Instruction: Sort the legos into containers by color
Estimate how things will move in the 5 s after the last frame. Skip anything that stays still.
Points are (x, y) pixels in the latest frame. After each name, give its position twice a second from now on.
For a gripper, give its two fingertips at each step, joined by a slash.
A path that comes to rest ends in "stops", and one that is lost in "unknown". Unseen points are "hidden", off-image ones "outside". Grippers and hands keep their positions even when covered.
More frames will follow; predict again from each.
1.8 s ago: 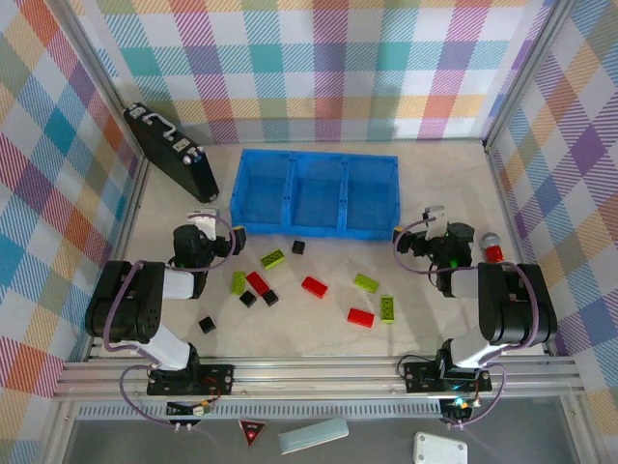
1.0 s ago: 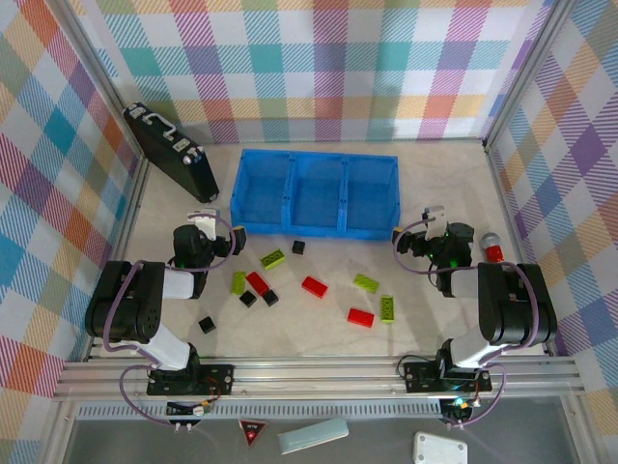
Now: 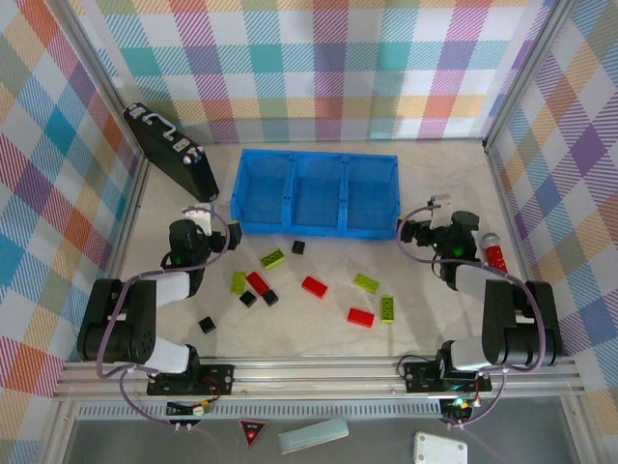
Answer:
robot's left gripper: (203, 222)/(234, 223) (188, 217)/(220, 209) (198, 218)/(228, 206) (197, 225)/(229, 218) stops
robot's right gripper: (402, 218)/(432, 214) (396, 220)/(421, 221) (379, 244)/(403, 247) (373, 273)/(397, 275) (379, 295)/(400, 298) (377, 304)/(396, 305) (360, 306)/(383, 312) (352, 310)/(377, 319) (348, 310)/(374, 318) (341, 310)/(370, 317) (343, 313)/(368, 319)

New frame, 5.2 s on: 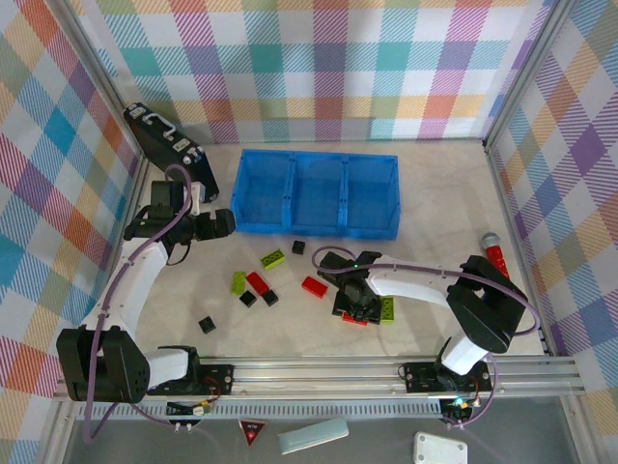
red lego brick: (355, 316) (352, 300) (350, 284) (359, 233) (368, 220) (367, 221) (366, 214) stops
robot's left gripper: (196, 227)/(229, 222) (196, 228)/(229, 223) (195, 228)/(228, 223) (193, 228)/(227, 223) (188, 230)/(223, 226) (187, 230)/(221, 226) (185, 230)/(220, 227) (184, 230)/(220, 227) (184, 231)/(220, 228) (184, 231)/(220, 228) (189, 235)/(223, 230)
robot's right gripper: (344, 314)/(368, 318) (346, 311)/(368, 315) (339, 283)/(362, 285) (348, 232)/(370, 234) (359, 219)/(379, 221) (360, 221)/(379, 222) (358, 214)/(377, 214) (357, 209)/(381, 209) (359, 206)/(381, 206) (359, 202)/(380, 202) (367, 192)/(389, 194)

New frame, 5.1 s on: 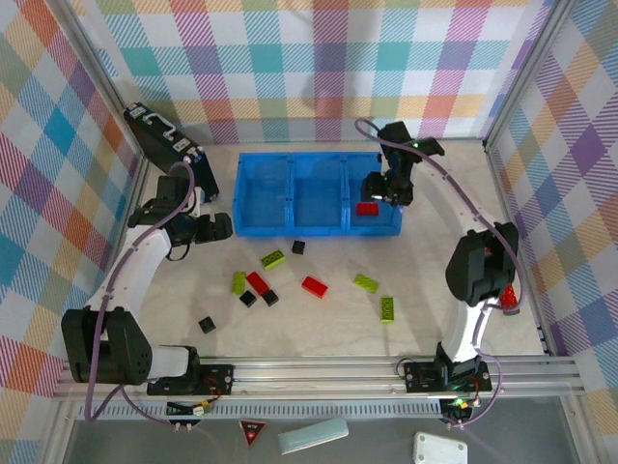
small black lego brick: (248, 299) (248, 299) (248, 299) (248, 299) (248, 299) (248, 299) (248, 298) (247, 292) (248, 266) (254, 238) (263, 211)
robot's left gripper: (191, 235)/(225, 230) (213, 254)/(242, 247) (223, 282)/(245, 276) (234, 299)/(256, 294) (235, 305)/(256, 302) (238, 299)/(257, 297) (239, 299)/(257, 297) (238, 295)/(254, 294) (239, 269)/(255, 267) (252, 234)/(268, 233) (256, 212)/(271, 211)
robot's right gripper: (369, 200)/(391, 202) (375, 235)/(396, 237) (373, 242)/(393, 245) (373, 249)/(393, 252) (374, 251)/(393, 255) (373, 252)/(393, 255) (373, 252)/(393, 255) (373, 252)/(392, 255) (372, 252)/(391, 256) (379, 249)/(398, 254) (387, 258)/(407, 263)

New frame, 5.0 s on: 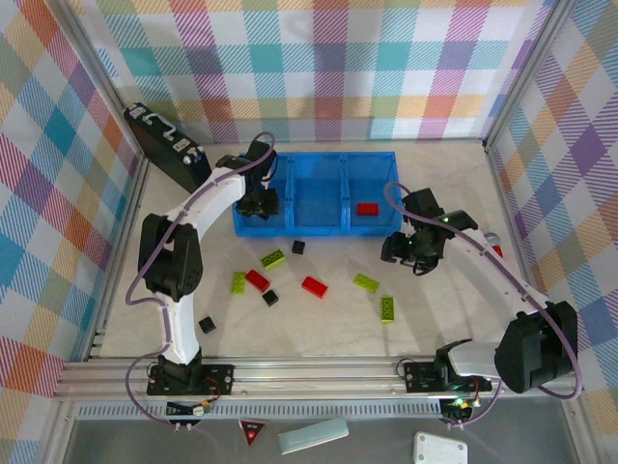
robot's left gripper: (256, 212)/(271, 212) (259, 197)/(273, 197) (261, 204)/(274, 204) (257, 205)/(273, 204) (258, 206)/(275, 206) (255, 192)/(273, 191) (236, 199)/(256, 198) (212, 209)/(232, 208) stops
robot's right gripper: (387, 257)/(407, 262) (392, 264)/(412, 269) (395, 266)/(416, 271) (396, 266)/(417, 271) (397, 266)/(417, 271) (395, 266)/(415, 272) (381, 267)/(402, 271) (360, 279)/(379, 279) (353, 276)/(375, 280) (358, 277)/(382, 286) (355, 279)/(379, 288)

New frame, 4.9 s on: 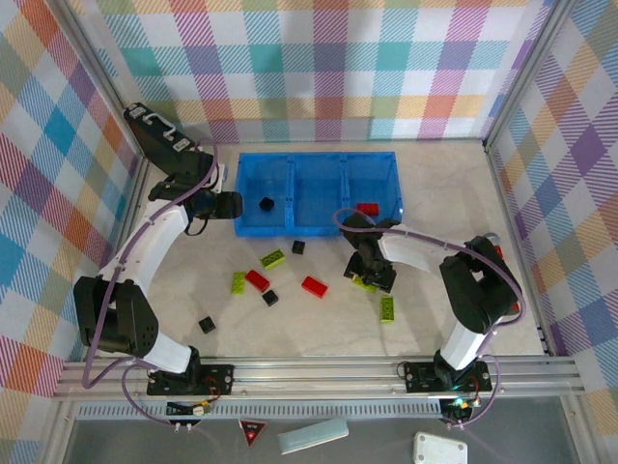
lime green lego brick: (365, 282) (364, 281) (364, 280) (361, 274) (358, 268) (339, 243) (320, 219) (317, 213) (318, 217) stops
robot's right gripper: (356, 278)/(380, 287) (354, 279)/(378, 287) (352, 279)/(377, 288) (355, 282)/(378, 289) (352, 275)/(374, 280) (327, 242)/(351, 245) (308, 218)/(331, 218) (305, 211)/(327, 211) (307, 223)/(328, 223) stops

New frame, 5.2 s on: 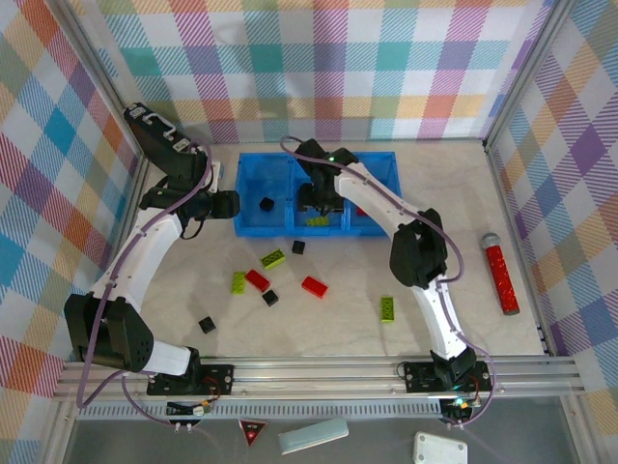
red lego brick: (314, 286) (314, 286) (314, 286) (314, 286) (314, 286) (315, 286) (316, 285) (320, 278) (323, 272) (340, 254) (363, 234)
robot's right gripper: (306, 210)/(329, 211) (297, 242)/(319, 237) (299, 275)/(316, 265) (300, 285)/(315, 274) (304, 290)/(317, 280) (304, 290)/(318, 280) (306, 292)/(318, 283) (308, 290)/(316, 284) (312, 287)/(320, 281) (335, 254)/(344, 250) (361, 209)/(370, 209)

